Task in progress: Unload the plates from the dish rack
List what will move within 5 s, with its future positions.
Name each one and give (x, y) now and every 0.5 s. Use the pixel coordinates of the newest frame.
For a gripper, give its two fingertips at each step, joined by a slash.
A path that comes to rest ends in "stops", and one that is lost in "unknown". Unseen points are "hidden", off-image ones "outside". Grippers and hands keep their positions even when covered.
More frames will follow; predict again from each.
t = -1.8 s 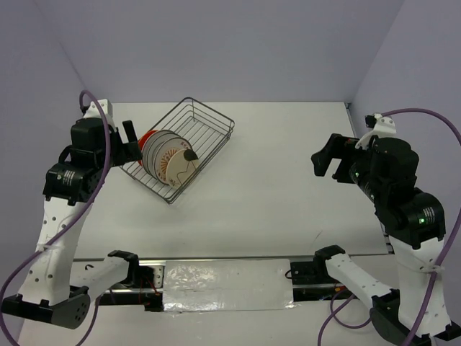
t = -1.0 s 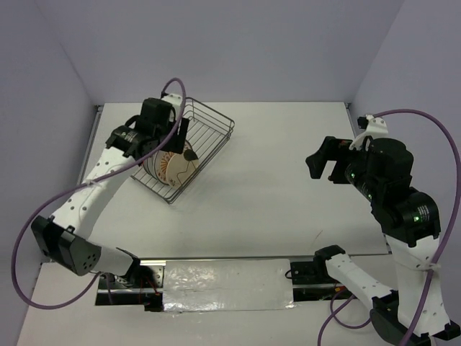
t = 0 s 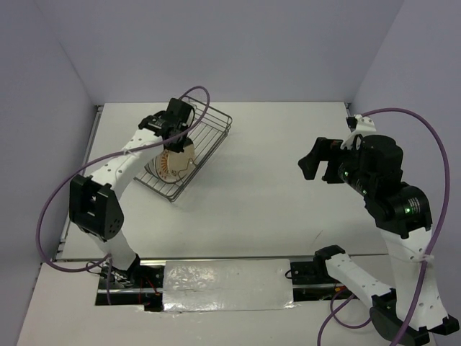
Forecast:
cream plate with black patch: (181, 158) (217, 140) (249, 140) (277, 155) (289, 166) (289, 171) stops
white plate with orange sunburst: (174, 159) (174, 159) (174, 159) (174, 159) (174, 159) (174, 158) (172, 147) (215, 137) (239, 135) (239, 157) (232, 185)
robot's left gripper: (172, 146)/(174, 147) (185, 116)/(187, 116) (228, 135)/(229, 135) (171, 135)/(195, 129) (154, 144)/(173, 146) (158, 153)/(167, 155) (161, 146)/(162, 146) (188, 130)/(189, 130) (221, 140)/(225, 138) (139, 134)/(164, 124) (134, 150)/(156, 147)
robot's right gripper: (300, 160)/(327, 161) (268, 152)/(287, 152) (257, 137)/(258, 137) (291, 147)/(292, 148) (290, 164)/(303, 175) (291, 161)/(307, 174) (290, 161)/(307, 174) (254, 138)/(268, 139) (253, 126)/(256, 126) (255, 152)/(255, 152) (240, 176)/(253, 179)

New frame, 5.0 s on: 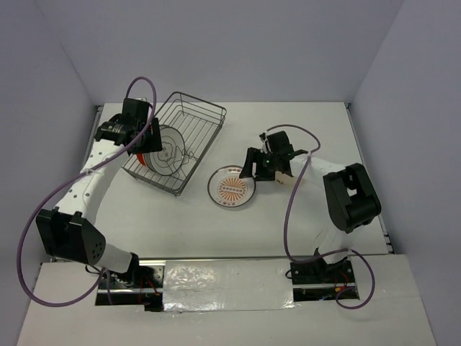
white plate with dark flower outline: (166, 151) (166, 151) (168, 151) (180, 122) (216, 115) (232, 133) (239, 175) (234, 184) (230, 187) stops
robot's left gripper: (134, 150)/(156, 147) (144, 145)/(158, 146) (153, 145)/(154, 145) (147, 123)/(148, 123) (190, 115)/(191, 115) (183, 125)/(201, 119) (124, 121)/(152, 117) (127, 137)/(154, 138) (138, 134)/(153, 136) (145, 135)/(154, 136) (150, 139)/(152, 140)
robot's right gripper: (240, 176)/(254, 179) (252, 163)/(274, 164) (256, 170)/(278, 170) (252, 168)/(274, 168) (234, 127)/(249, 127) (250, 122)/(250, 122) (255, 166)/(255, 166) (240, 183)/(255, 183) (251, 175)/(274, 175) (252, 183)/(275, 180) (250, 182)/(274, 180)

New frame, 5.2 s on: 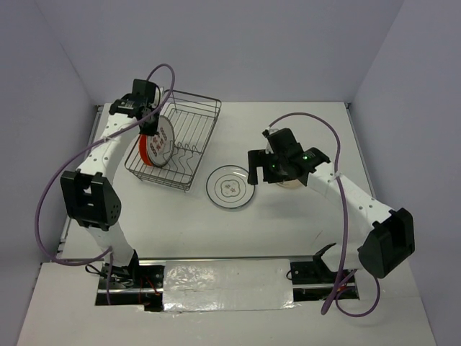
white plate with red characters: (160, 141) (184, 97) (224, 124) (236, 138) (240, 176) (231, 186) stops
teal patterned plate: hidden (159, 148) (159, 148) (159, 148) (159, 148) (159, 148) (159, 148) (159, 148) (159, 147) (163, 126) (175, 107)
robot's left gripper: (149, 133)/(150, 133) (163, 97)/(165, 97) (201, 125)/(202, 125) (163, 103)/(183, 94) (126, 130)/(152, 125) (127, 135)/(153, 132) (137, 137)/(154, 137) (144, 139)/(155, 139) (148, 140)/(150, 140) (145, 138)/(147, 138) (159, 97)/(161, 97)
robot's right gripper: (249, 181)/(272, 179) (239, 138)/(256, 139) (246, 110)/(250, 109) (256, 125)/(256, 125) (257, 166)/(257, 167) (239, 183)/(255, 183) (247, 170)/(266, 169) (251, 180)/(270, 178) (251, 182)/(270, 180) (251, 181)/(270, 179) (235, 131)/(253, 125)

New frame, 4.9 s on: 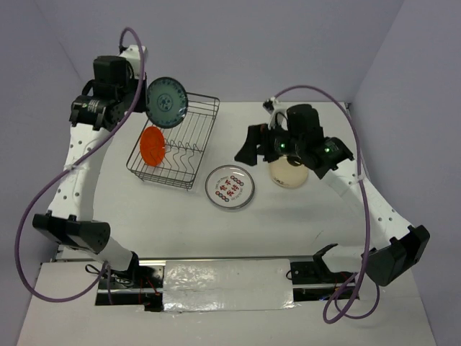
teal patterned plate: (166, 103) (202, 117) (246, 130) (288, 150) (291, 169) (285, 168) stops
orange plate: (152, 146) (152, 146) (152, 146) (152, 146) (152, 146) (152, 146) (152, 146) (152, 145) (170, 111) (198, 107) (237, 131)
robot's left gripper: (147, 99)/(148, 99) (193, 120)/(194, 120) (188, 111)/(201, 109) (129, 125)/(153, 116) (124, 132)/(149, 125) (124, 141)/(149, 137) (135, 136)/(148, 137) (140, 136)/(143, 136) (134, 107)/(135, 107) (188, 114)/(189, 114) (198, 123)/(200, 122)
robot's right gripper: (236, 157)/(255, 152) (235, 107)/(248, 105) (234, 116)/(234, 116) (308, 156)/(308, 156) (296, 162)/(310, 172) (296, 160)/(319, 169) (274, 171)/(298, 175) (277, 172)/(302, 173) (265, 157)/(289, 158) (237, 101)/(255, 98) (233, 116)/(233, 116)

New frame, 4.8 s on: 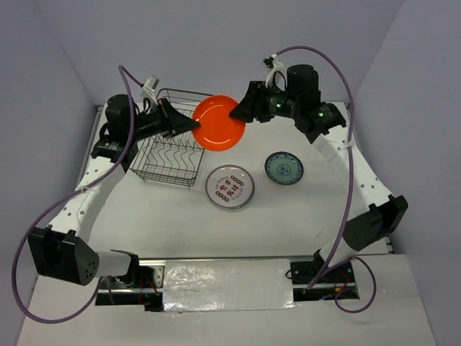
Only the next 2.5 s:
orange plate: (218, 123) (265, 143) (290, 160) (285, 167) stops
robot's left gripper: (199, 124)/(199, 124) (168, 120)/(188, 112) (142, 138)/(167, 135) (140, 147)/(166, 144) (117, 143)/(145, 136) (95, 163)/(124, 152)
robot's right gripper: (229, 114)/(241, 112) (278, 129)/(279, 130) (300, 152)/(305, 156) (284, 172)/(304, 179) (304, 131)/(331, 138) (340, 163)/(374, 169)

